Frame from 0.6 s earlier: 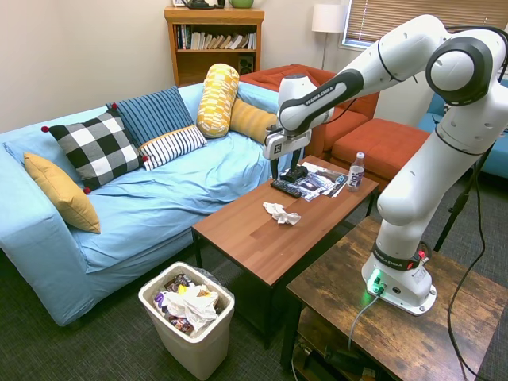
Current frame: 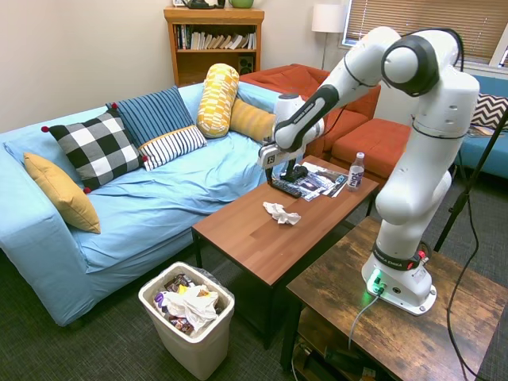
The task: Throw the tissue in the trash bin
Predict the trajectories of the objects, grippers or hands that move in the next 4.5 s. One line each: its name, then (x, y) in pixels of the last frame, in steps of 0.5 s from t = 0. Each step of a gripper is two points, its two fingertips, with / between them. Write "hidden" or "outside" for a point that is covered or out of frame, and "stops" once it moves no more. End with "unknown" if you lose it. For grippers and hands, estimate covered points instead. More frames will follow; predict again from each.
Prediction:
crumpled white tissue: (281, 214) (281, 214) (281, 214) (281, 214) (284, 213) (288, 210) (279, 206) (246, 218) (214, 252) (197, 275)
robot gripper: (270, 184)/(287, 178) (270, 196)/(287, 189) (269, 207)/(286, 201) (270, 217)/(285, 210) (274, 215)/(284, 210) (279, 209)/(284, 206) (272, 204)/(274, 203) (237, 217)/(239, 215) (203, 250)/(205, 247) (187, 269)/(189, 267)

